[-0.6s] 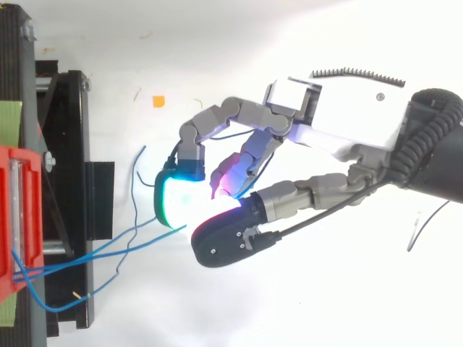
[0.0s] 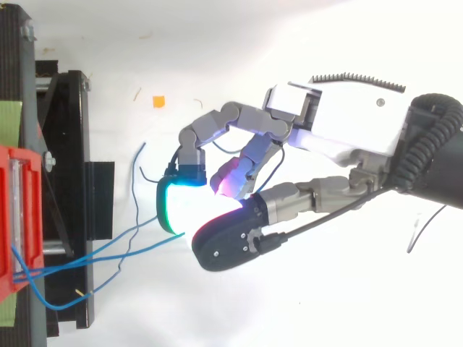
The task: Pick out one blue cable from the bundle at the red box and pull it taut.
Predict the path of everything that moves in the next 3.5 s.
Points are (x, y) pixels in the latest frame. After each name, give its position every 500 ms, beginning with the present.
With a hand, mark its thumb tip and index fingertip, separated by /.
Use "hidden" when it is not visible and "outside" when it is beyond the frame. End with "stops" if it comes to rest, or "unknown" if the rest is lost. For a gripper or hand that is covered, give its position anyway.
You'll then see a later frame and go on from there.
blue cable: (176, 236) (176, 236) (176, 236) (177, 242) (184, 255) (189, 262) (191, 268) (192, 272)
robot hand with glowing fingertips: (194, 247)/(182, 233) (192, 250)/(182, 234) (190, 253)/(180, 233) (189, 262)/(178, 239) (197, 279)/(186, 254) (220, 283)/(204, 262) (224, 287)/(208, 267) (224, 292)/(209, 272)

